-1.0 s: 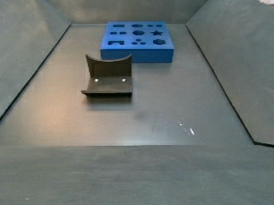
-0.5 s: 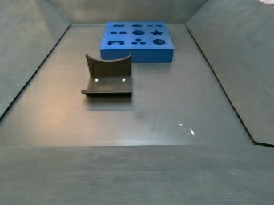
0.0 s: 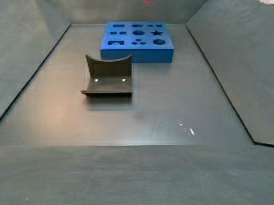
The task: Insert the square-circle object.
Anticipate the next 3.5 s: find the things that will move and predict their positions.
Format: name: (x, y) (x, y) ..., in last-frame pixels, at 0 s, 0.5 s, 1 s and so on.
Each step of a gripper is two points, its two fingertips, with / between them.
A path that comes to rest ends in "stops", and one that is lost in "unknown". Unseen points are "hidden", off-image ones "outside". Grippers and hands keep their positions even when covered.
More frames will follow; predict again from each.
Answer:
red square-circle peg: (148, 0) (151, 2) (152, 4) (154, 5) (156, 10) (156, 12) (157, 16) (157, 19)
robot gripper: outside outside outside outside outside (157, 9)/(157, 6) (158, 14)/(157, 12) (158, 18)/(157, 16)

